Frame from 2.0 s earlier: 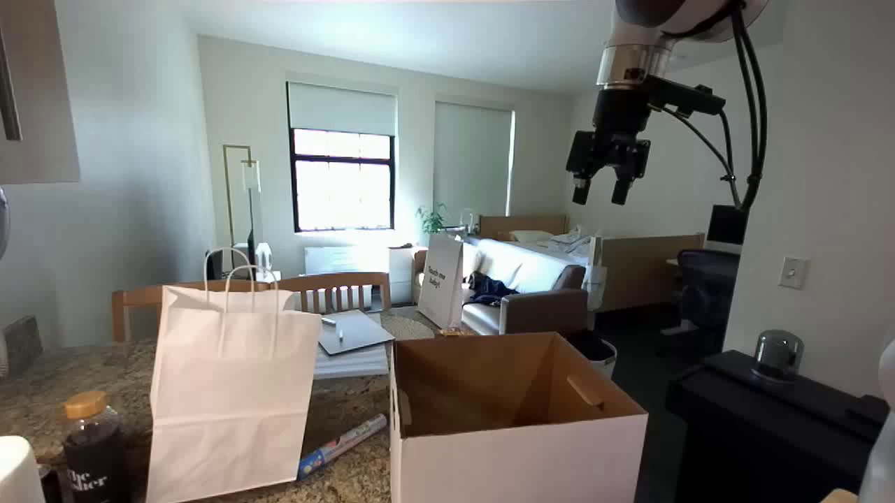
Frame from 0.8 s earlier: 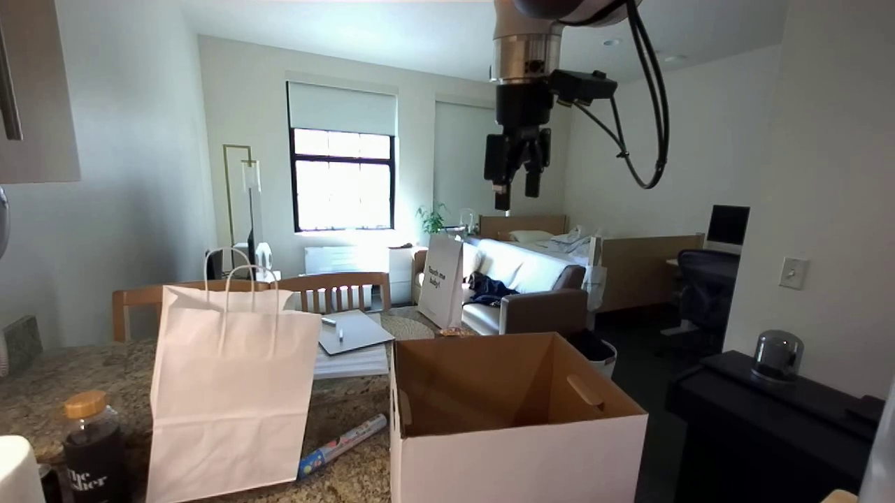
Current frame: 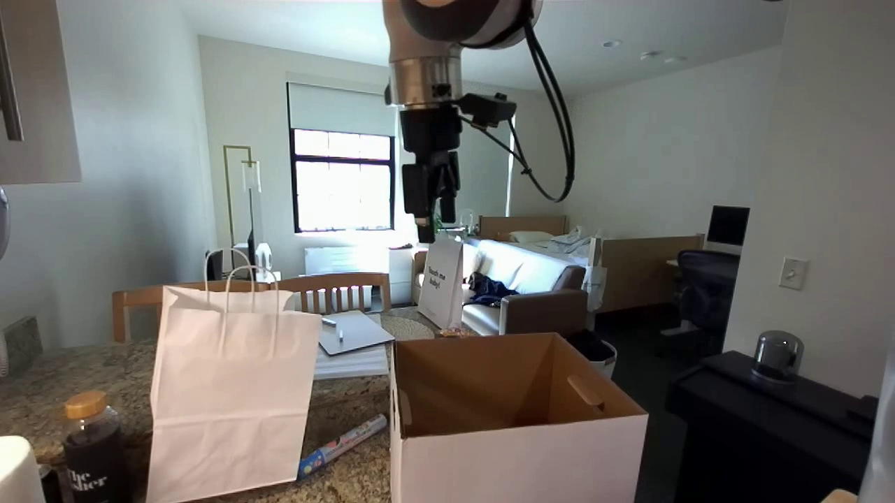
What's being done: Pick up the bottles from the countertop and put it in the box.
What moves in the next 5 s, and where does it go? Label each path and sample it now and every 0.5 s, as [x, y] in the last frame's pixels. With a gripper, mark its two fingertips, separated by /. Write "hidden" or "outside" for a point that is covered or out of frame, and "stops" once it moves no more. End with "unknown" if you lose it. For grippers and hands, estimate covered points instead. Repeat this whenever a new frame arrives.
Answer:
gripper: [449, 221]/[429, 240] [385, 276]/[370, 309] [367, 283]/[356, 321] [333, 319]/[335, 357] [285, 412]/[308, 453] [268, 439]/[303, 475] [255, 490]/outside outside outside outside outside

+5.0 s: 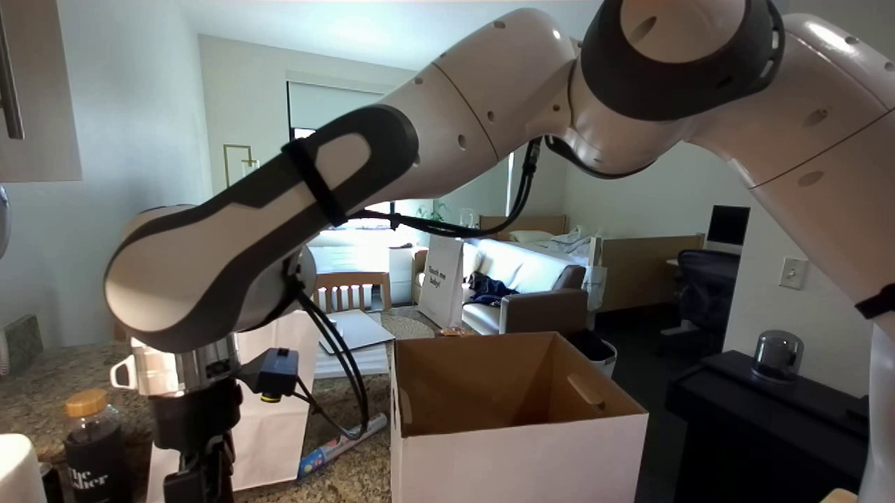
gripper: outside outside outside [255, 494]/outside [278, 485]/outside [274, 501]/outside outside outside outside [261, 498]/outside outside

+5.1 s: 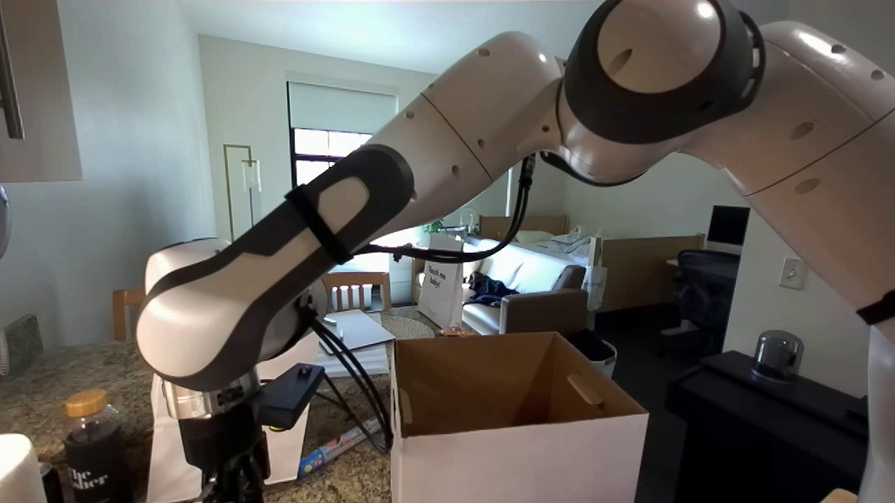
clear plastic bottle with blue cap: hidden hidden hidden [257, 485] [289, 442] [325, 389] [361, 328] [434, 289] [481, 282] [508, 291] [530, 305]
gripper: outside outside outside [265, 482]/outside [290, 384]/[274, 403] [324, 329]/[311, 345] [364, 270]/[354, 282] [440, 236]/[433, 244] [496, 233]/[489, 239] [535, 237]/[527, 242] [546, 263]/[537, 267]

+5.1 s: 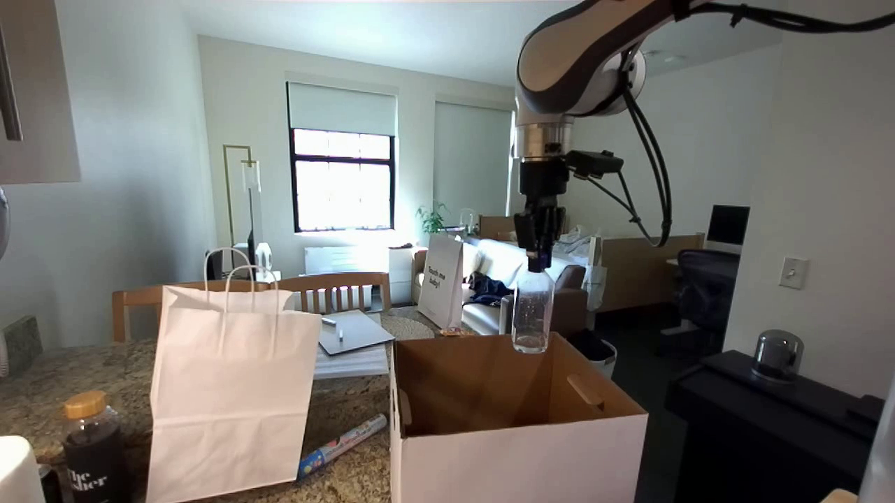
clear plastic bottle with blue cap: [533, 307] [522, 317] [511, 326] [503, 335] [504, 351] [505, 372] [496, 384] [479, 385] [499, 399] [504, 402] [505, 402]
gripper: [545, 267]/[536, 271] [536, 282]/[527, 286] [527, 291]/[517, 295] [510, 294]/[499, 296] [506, 308]/[496, 310] [518, 335]/[507, 337] [498, 346]/[486, 346] [489, 351]/[476, 352] [508, 369]/[494, 371] [515, 373]/[500, 373] [517, 373]/[502, 373]

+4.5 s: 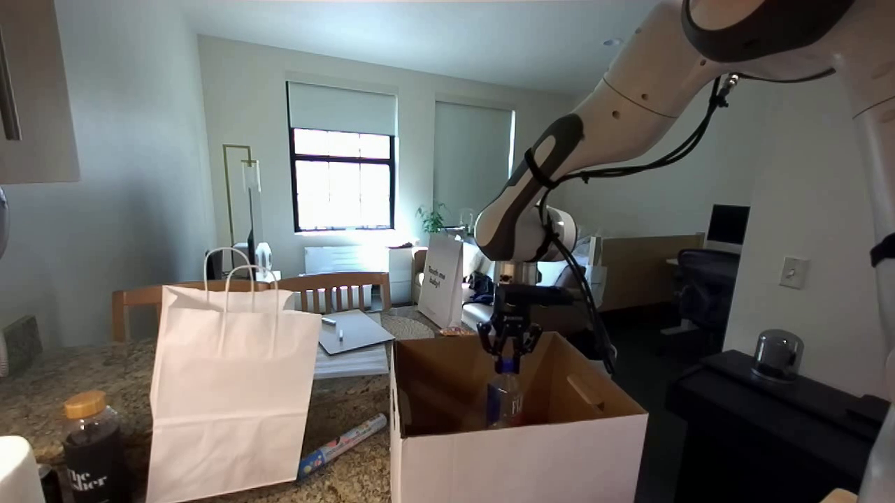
clear plastic bottle with blue cap: [503, 402] [505, 402] [506, 402] [513, 398] [519, 393] [481, 387] [454, 392] [433, 401] [431, 408] [429, 402] [429, 399]
gripper: [514, 373]/[499, 373] [517, 373]/[502, 373] [517, 373]/[502, 374] [529, 364]/[514, 363] [530, 361]/[515, 360] [494, 358]/[479, 358] [461, 357]/[446, 357] [446, 373]/[431, 374] [439, 382]/[424, 383] [437, 373]/[422, 374] [435, 368]/[420, 369]

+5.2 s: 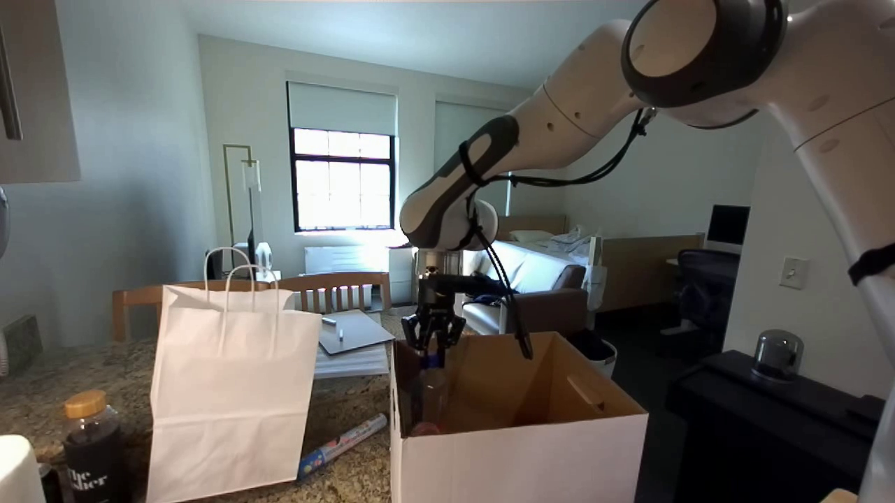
clear plastic bottle with blue cap: [429, 398] [429, 399] [429, 400] [431, 405] [438, 413] [446, 427] [445, 441] [442, 448] [439, 451] [438, 451] hidden
gripper: [439, 367]/[425, 369] [439, 365]/[425, 367] [437, 367]/[423, 369] [438, 370]/[424, 372] [447, 386]/[433, 389] [454, 400]/[439, 403] [454, 414]/[438, 418] [450, 422]/[434, 426] [446, 425]/[430, 430] [444, 424]/[428, 429] [459, 435]/[428, 446]

